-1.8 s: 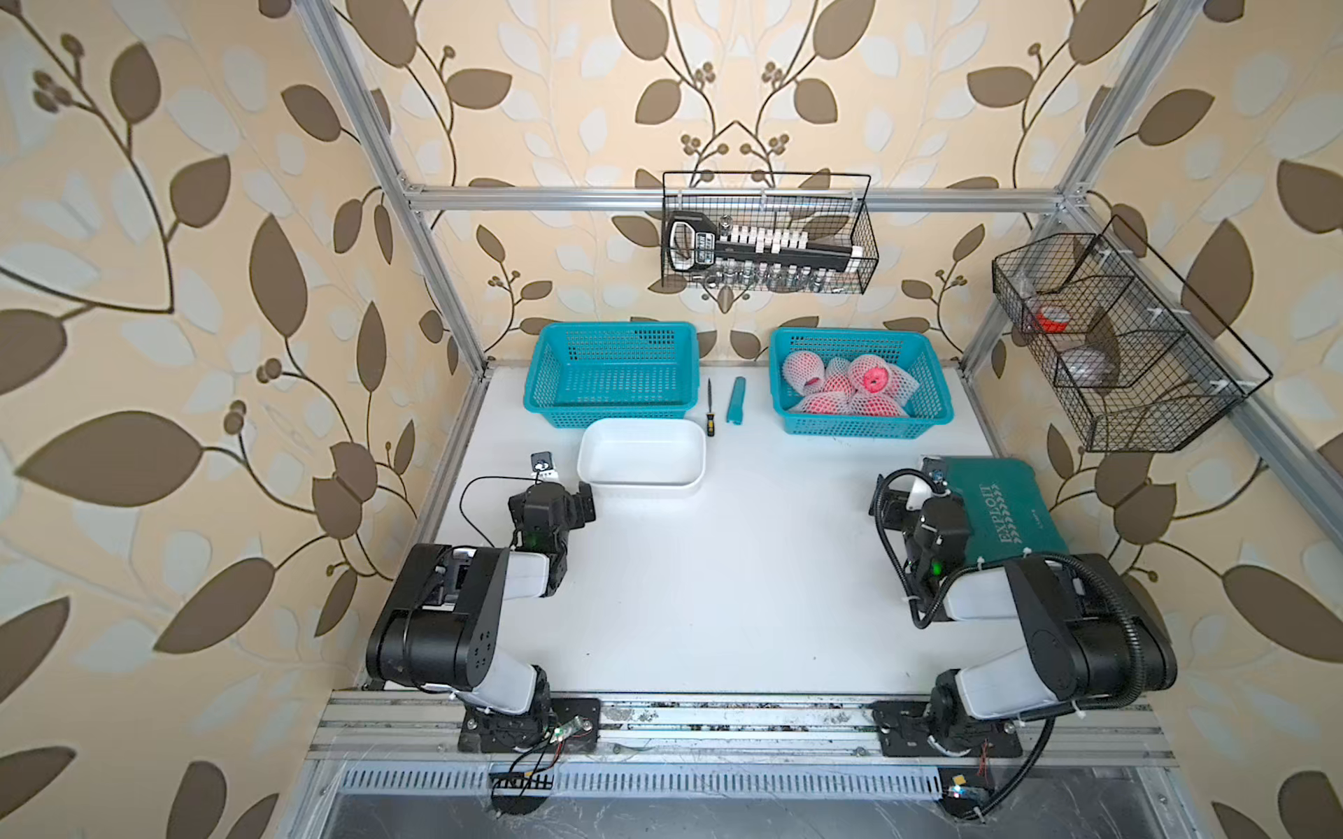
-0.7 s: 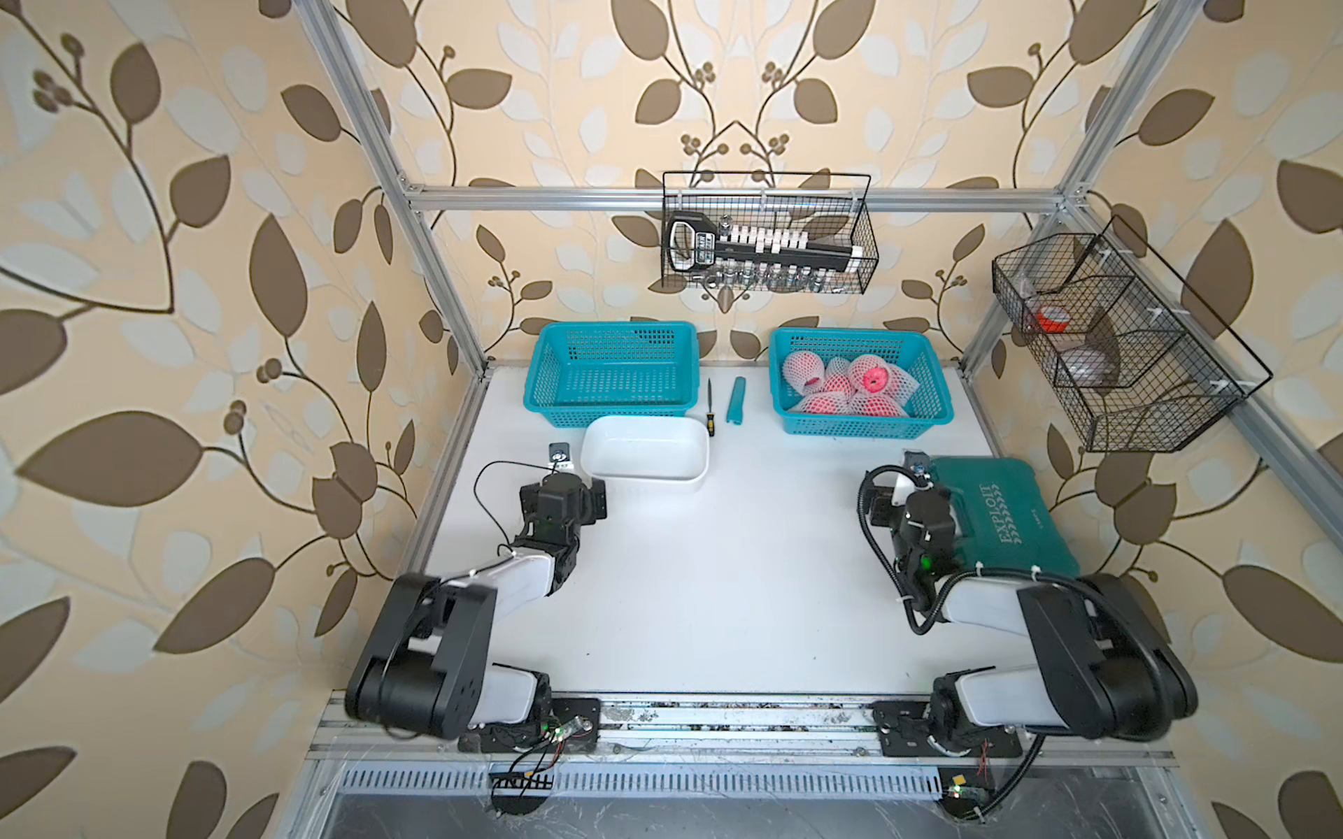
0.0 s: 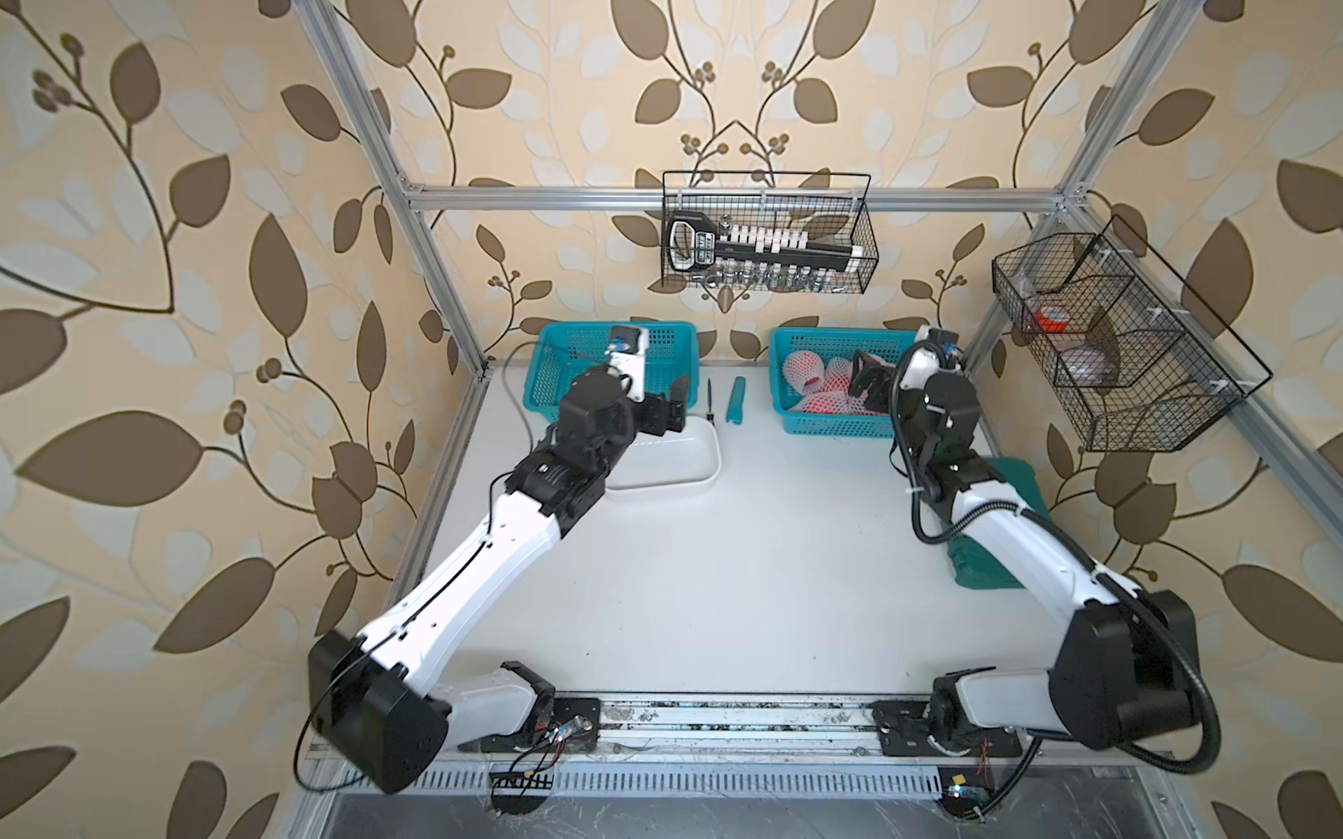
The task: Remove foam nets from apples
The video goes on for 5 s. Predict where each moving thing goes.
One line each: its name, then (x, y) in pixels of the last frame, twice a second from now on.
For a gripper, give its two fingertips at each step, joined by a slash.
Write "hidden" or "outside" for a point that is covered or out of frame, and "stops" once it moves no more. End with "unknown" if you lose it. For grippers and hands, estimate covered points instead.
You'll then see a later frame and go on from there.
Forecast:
red apple: (871, 375) (871, 375) (871, 375) (871, 375) (871, 375) (871, 375) (872, 370) (833, 392) (745, 503) (741, 531) (737, 552)
white foam net: (871, 375) (871, 375) (871, 375) (871, 375) (871, 375) (871, 375) (872, 369) (833, 390) (745, 503) (741, 531) (736, 552)
robot's left gripper: (627, 367)/(686, 378) (738, 425)/(781, 457) (739, 459)/(779, 491) (735, 458)/(775, 492) (729, 462)/(769, 495) (723, 455)/(765, 489) (714, 450)/(758, 483) (696, 458)/(741, 478) (678, 484)/(717, 501) (683, 508)/(716, 535) (688, 526)/(719, 552)
robot's right gripper: (858, 353)/(910, 363) (851, 345)/(895, 354) (859, 348)/(902, 356) (847, 363)/(888, 369) (849, 364)/(880, 369) (851, 365)/(878, 370) (856, 356)/(882, 362) (821, 382)/(845, 383) (736, 504)/(747, 490) (719, 534)/(731, 518) (720, 534)/(745, 512)

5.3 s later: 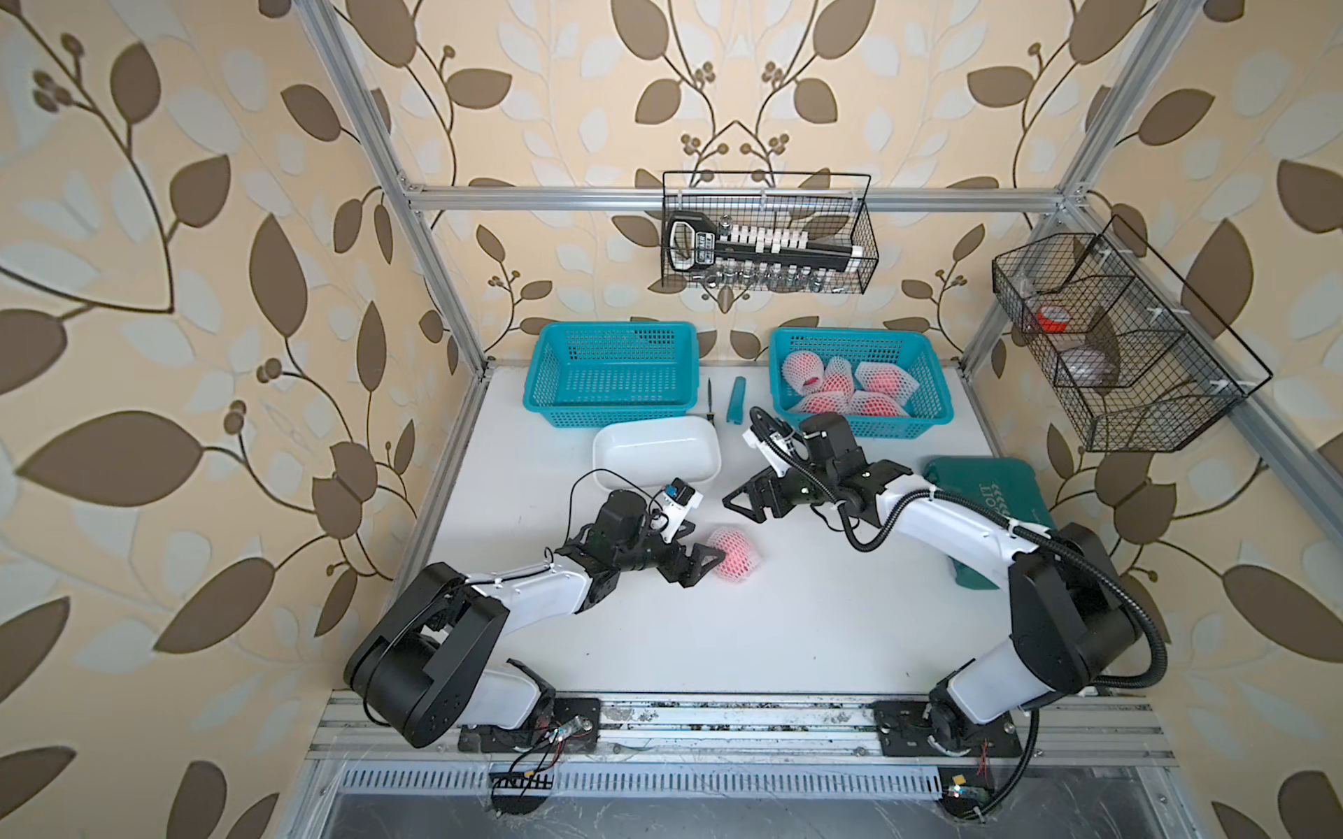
red apple: (732, 556) (716, 575) (716, 574) (711, 573) (715, 570) (739, 561) (745, 541) hidden (758, 545) stops
white foam net: (730, 556) (716, 573) (714, 572) (709, 571) (713, 568) (739, 560) (745, 541) hidden (758, 545) stops
robot's left gripper: (694, 529)/(723, 556) (711, 531)/(735, 551) (707, 542)/(725, 554) (713, 545)/(718, 548) (715, 544)/(718, 545) (751, 545)/(754, 549) (763, 516)/(768, 522) (760, 511)/(786, 543) (716, 492)/(753, 518) (732, 523)/(766, 544) (751, 516)/(776, 533)
robot's right gripper: (725, 503)/(751, 484) (741, 521)/(768, 507) (737, 513)/(762, 500) (737, 512)/(763, 498) (738, 507)/(765, 493) (778, 480)/(816, 471) (814, 480)/(857, 478) (808, 474)/(849, 466) (781, 501)/(816, 474) stops

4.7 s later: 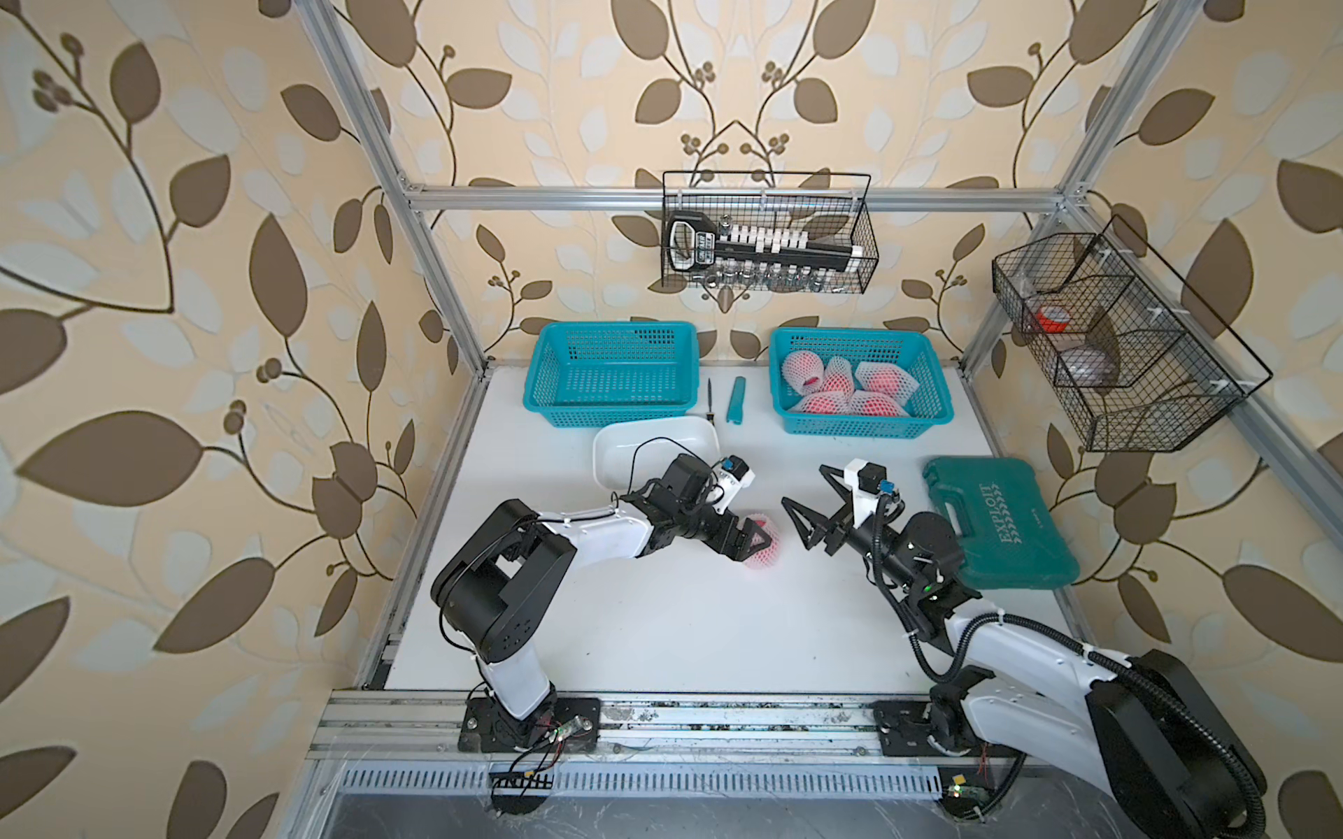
white foam net: (758, 545) (760, 552) (758, 552) (756, 552) (751, 533) (745, 503) (730, 478) (705, 460) (688, 447) (688, 457) hidden
robot's left gripper: (738, 522)/(770, 542) (757, 521)/(779, 538) (764, 530)/(774, 539) (768, 533)/(770, 534) (771, 522)/(772, 523) (769, 513)/(770, 514) (703, 426)/(704, 427) (656, 428)/(657, 428) (669, 428)/(690, 420) (682, 419)/(709, 421) (733, 450)/(747, 456)

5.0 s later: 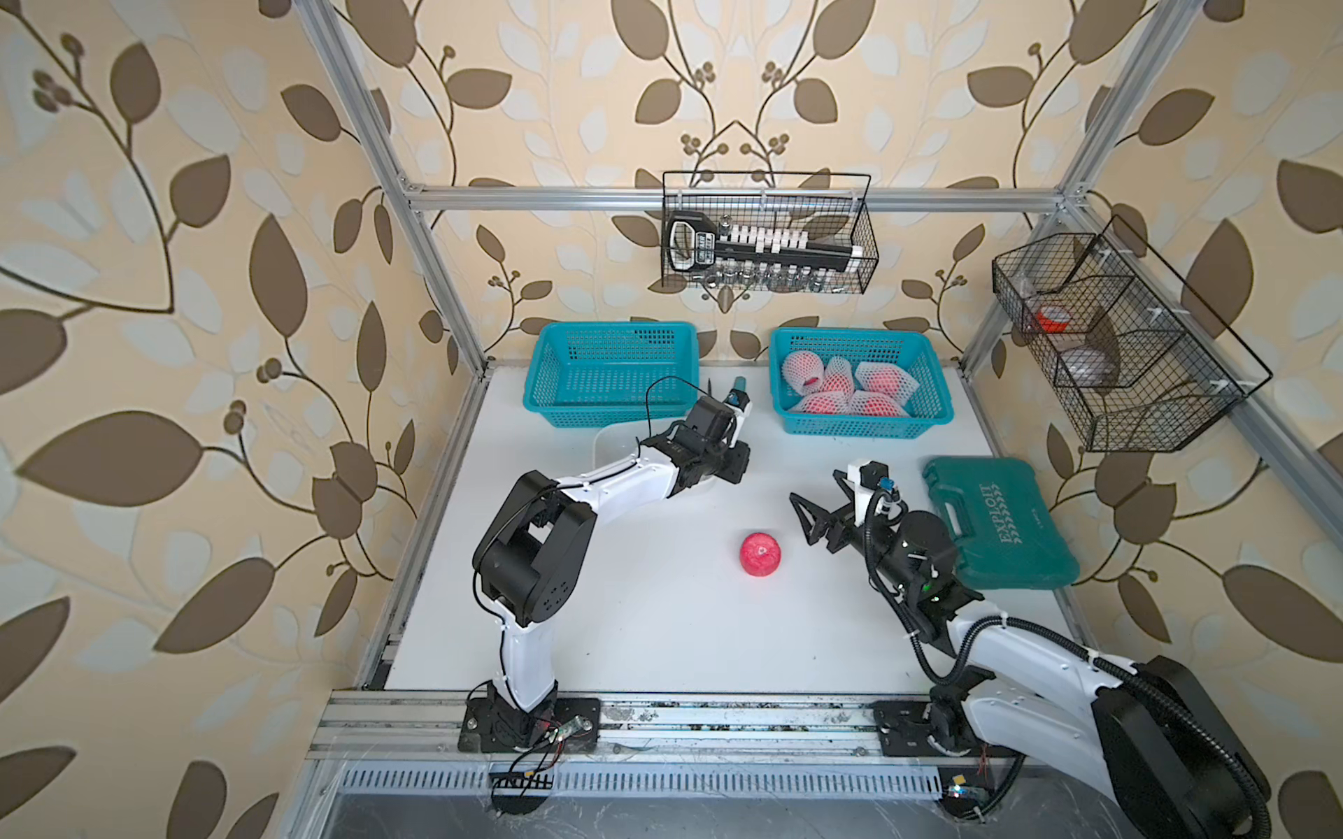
red apple: (760, 554) (760, 554) (760, 554) (760, 554) (761, 554) (763, 554) (758, 524) (736, 466) (657, 371) (661, 380) (664, 387)
robot's left gripper: (733, 450)/(747, 456) (703, 443)/(716, 447) (651, 454)/(664, 456) (701, 444)/(742, 464) (739, 518)/(773, 552) (749, 545)/(779, 578) (753, 543)/(774, 566) (722, 436)/(748, 453) (646, 374)/(673, 378) (652, 376)/(678, 381) (652, 385)/(682, 392)
robot's right gripper: (791, 496)/(832, 475) (794, 495)/(835, 473) (794, 495)/(835, 474) (796, 492)/(840, 470) (824, 514)/(869, 494) (814, 526)/(858, 506) (814, 524)/(858, 503) (808, 509)/(853, 493) (791, 481)/(834, 466) (799, 479)/(844, 466) (800, 477)/(846, 465)

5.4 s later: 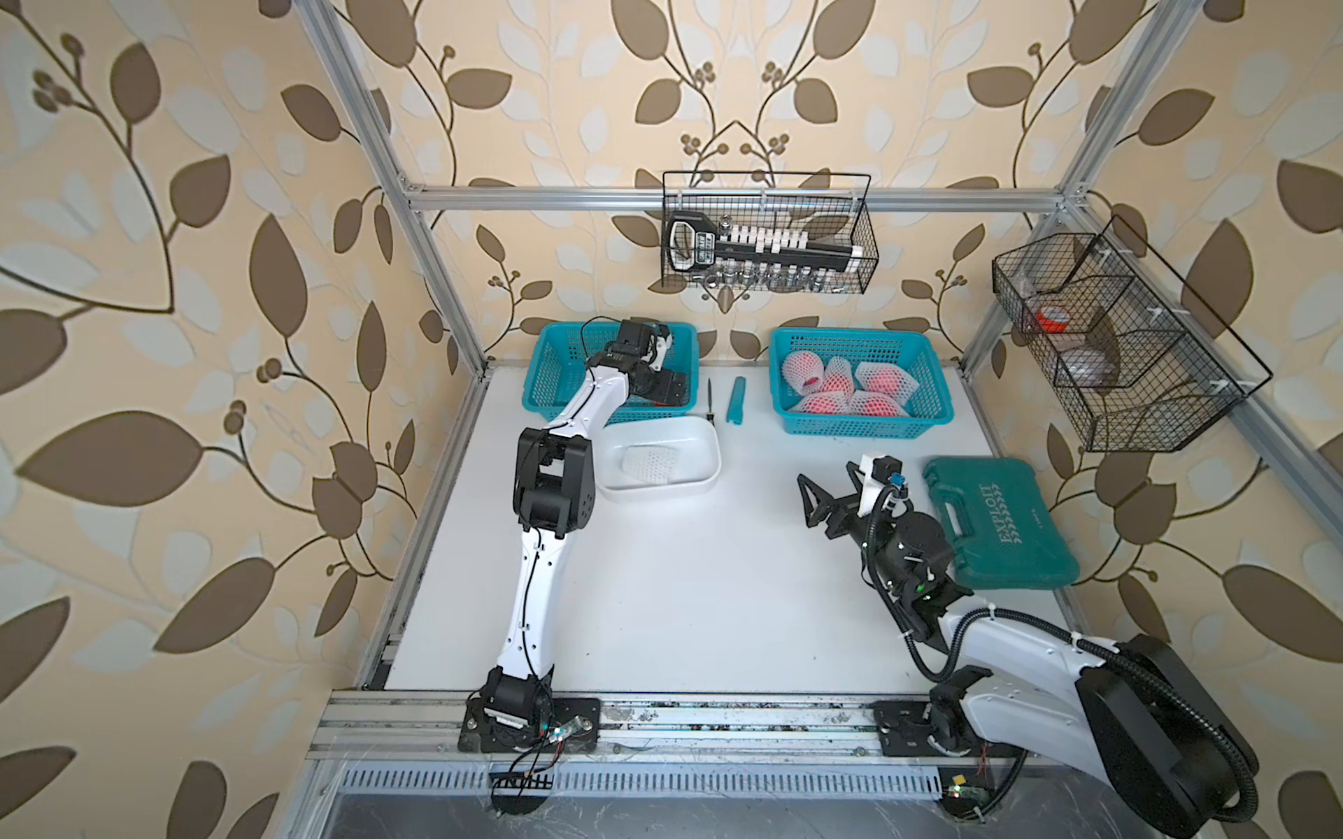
robot's left gripper: (647, 382)/(686, 391) (633, 339)/(679, 347) (699, 450)/(745, 469) (705, 495)/(750, 518) (703, 494)/(748, 519) (701, 496)/(746, 521) stops
robot's right gripper: (800, 477)/(846, 466) (836, 423)/(881, 427) (852, 358)/(889, 371) (833, 373)/(869, 381) (809, 363)/(841, 375) (804, 351)/(833, 361) (797, 349)/(826, 359) (789, 354)/(821, 361) stops

